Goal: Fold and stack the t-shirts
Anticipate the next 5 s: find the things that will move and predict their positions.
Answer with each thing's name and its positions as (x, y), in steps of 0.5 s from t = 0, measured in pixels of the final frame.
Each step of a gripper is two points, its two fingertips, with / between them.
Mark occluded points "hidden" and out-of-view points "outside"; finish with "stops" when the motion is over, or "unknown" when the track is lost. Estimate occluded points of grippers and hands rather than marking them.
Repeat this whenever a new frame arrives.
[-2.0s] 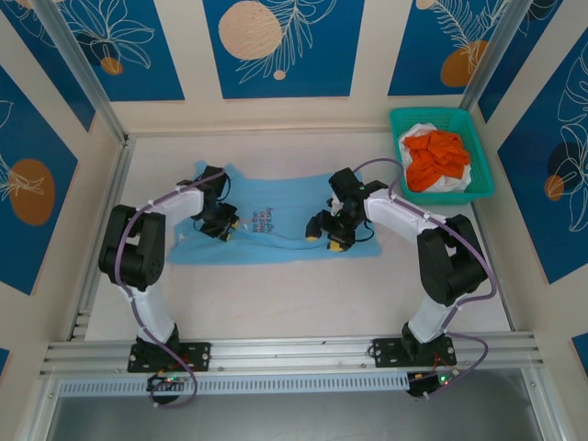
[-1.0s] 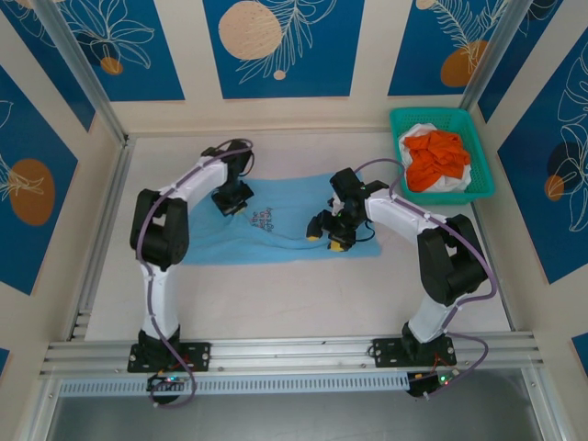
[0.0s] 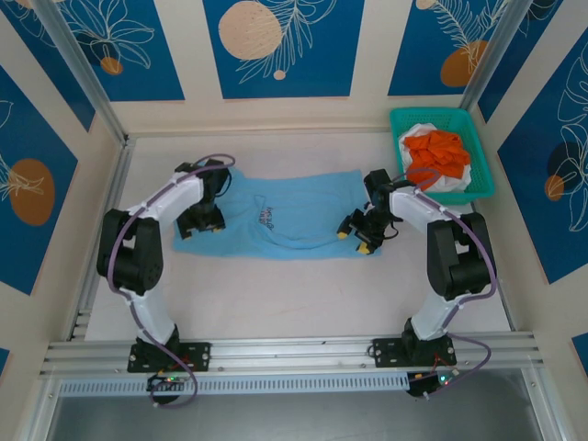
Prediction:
light blue t-shirt: (271, 215) (271, 215) (272, 216) (268, 219) (249, 233) (248, 236) (258, 243) (266, 248) stops
robot's left gripper: (191, 236)/(213, 231) (164, 281)/(183, 273) (194, 220)/(204, 213) (200, 251)/(209, 245) (167, 290)/(177, 283) (166, 256)/(170, 252) (179, 283)/(184, 279) (175, 257)/(187, 249) (181, 195)/(192, 186) (182, 190)/(191, 183) (187, 193)/(195, 188)
robot's right gripper: (341, 238)/(357, 249) (348, 244)/(364, 256) (349, 243)/(365, 256) (349, 243)/(365, 256) (351, 242)/(367, 255) (341, 238)/(344, 241) (341, 262)/(343, 263) (346, 265)/(360, 280) (345, 203)/(361, 218) (345, 188)/(360, 201) (345, 188)/(360, 200)

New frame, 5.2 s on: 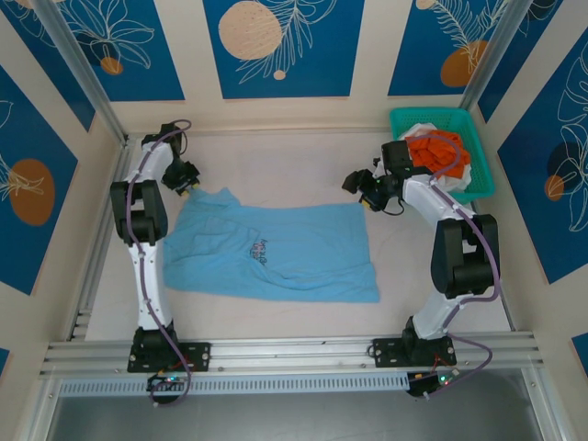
light blue t-shirt: (266, 248) (266, 248) (266, 247) (266, 247) (266, 247) (266, 247) (267, 253) (269, 262) (270, 267) stops
robot's left gripper: (188, 192)/(194, 189) (192, 187)/(192, 187) (196, 182)/(196, 182) (198, 180)/(198, 180) (199, 179)/(199, 179) (197, 170)/(197, 170) (192, 194)/(192, 194) (182, 240)/(182, 240) (174, 283)/(174, 283) (153, 273)/(169, 256) (169, 248)/(185, 239)
robot's right gripper: (346, 189)/(360, 200) (348, 186)/(364, 196) (353, 193)/(367, 199) (354, 198)/(364, 202) (358, 203)/(361, 204) (357, 203)/(358, 203) (358, 215)/(359, 215) (370, 234)/(370, 234) (375, 247)/(376, 248) (376, 244)/(388, 256) (340, 234)/(349, 241)

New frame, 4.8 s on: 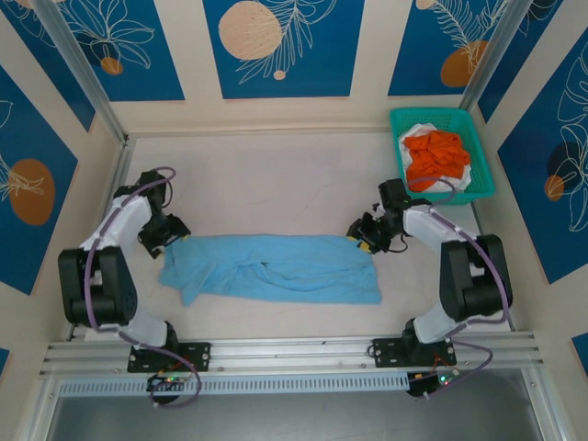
light blue t-shirt: (270, 267) (270, 267) (270, 266) (270, 266) (270, 265) (269, 265) (264, 251) (266, 252) (272, 250) (280, 243) (282, 237)
robot's left gripper: (164, 253)/(182, 240) (176, 240)/(183, 236) (171, 218)/(171, 218) (170, 245)/(180, 238) (175, 247)/(182, 243) (176, 237)/(176, 237) (170, 212)/(173, 210) (167, 199)/(182, 190) (205, 239)/(219, 232) (247, 188)/(262, 183) (270, 171)/(292, 165)
robot's right gripper: (350, 238)/(360, 245) (339, 236)/(348, 242) (339, 234)/(347, 240) (338, 233)/(347, 240) (338, 233)/(347, 240) (338, 233)/(347, 240) (337, 232)/(345, 239) (337, 227)/(350, 237) (312, 263)/(325, 268) (297, 275)/(311, 281) (256, 285)/(271, 293)

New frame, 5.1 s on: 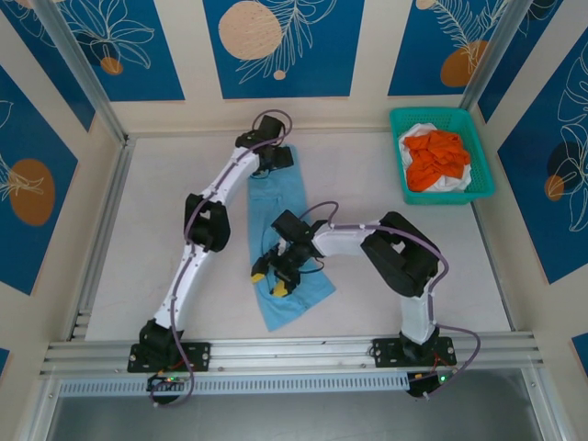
light blue t-shirt: (283, 236) (278, 237) (274, 237) (270, 238) (272, 236) (272, 236) (272, 236) (272, 236) (276, 242) (280, 223) (280, 212)
robot's left gripper: (264, 168)/(286, 162) (253, 147)/(272, 141) (264, 180)/(280, 177) (266, 172)/(284, 166) (229, 167)/(260, 158) (216, 314)/(235, 309) (224, 314)/(239, 308) (228, 317)/(233, 315) (237, 316)/(237, 316) (248, 271)/(248, 271) (252, 209)/(252, 209)
robot's right gripper: (255, 282)/(273, 293) (295, 261)/(311, 272) (299, 296)/(310, 305) (280, 299)/(298, 316) (322, 272)/(343, 288) (324, 309)/(339, 316) (301, 307)/(316, 311) (302, 312)/(306, 313) (311, 321)/(311, 321) (311, 276)/(312, 276) (308, 208)/(308, 208)

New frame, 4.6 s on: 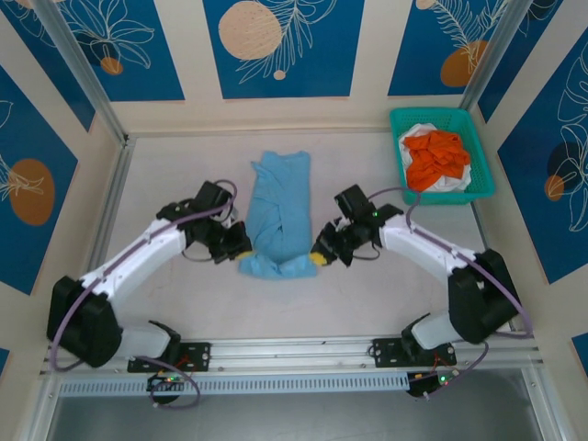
light blue t-shirt: (280, 218) (280, 211) (279, 204) (279, 203) (279, 203) (280, 203) (274, 209) (278, 220) stops
robot's left gripper: (250, 253)/(250, 253) (252, 206)/(252, 206) (234, 199)/(252, 185) (233, 253)/(246, 242) (240, 250)/(248, 242) (240, 245)/(240, 245) (231, 255)/(235, 253) (219, 260)/(235, 247) (237, 217)/(252, 208) (245, 212)/(245, 212) (231, 212)/(247, 203)
robot's right gripper: (312, 259)/(312, 259) (308, 205)/(309, 206) (308, 190)/(317, 203) (306, 224)/(321, 237) (309, 246)/(321, 254) (316, 248)/(317, 248) (318, 251)/(318, 251) (316, 260)/(330, 268) (311, 212)/(324, 218) (316, 214)/(316, 214) (324, 214)/(326, 215)

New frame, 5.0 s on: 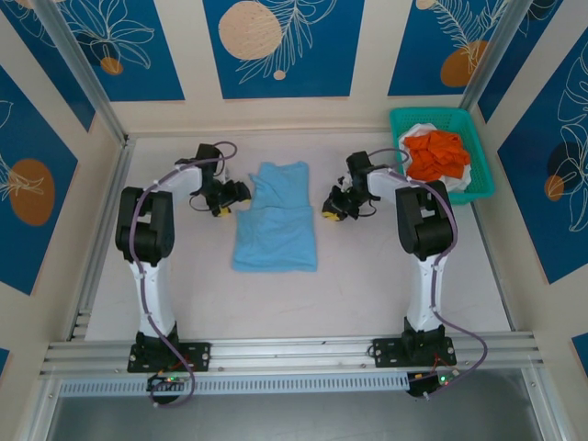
light blue t-shirt: (277, 220) (277, 220) (277, 220) (278, 218) (281, 217) (273, 231) (274, 208) (277, 192) (277, 193) (271, 207) (262, 239)
robot's left gripper: (230, 212)/(247, 202) (215, 251)/(233, 240) (229, 280)/(239, 268) (236, 273)/(242, 265) (237, 254)/(237, 254) (228, 263)/(228, 263) (249, 177)/(251, 175) (233, 162)/(243, 145) (265, 186)/(279, 176) (258, 225)/(269, 219) (232, 250)/(254, 237)
robot's right gripper: (324, 214)/(326, 216) (315, 253)/(331, 262) (308, 268)/(317, 272) (309, 265)/(316, 268) (314, 264)/(315, 264) (311, 270)/(312, 271) (312, 198)/(313, 198) (319, 158)/(334, 182) (287, 183)/(294, 190) (292, 222)/(293, 222) (300, 242)/(314, 248)

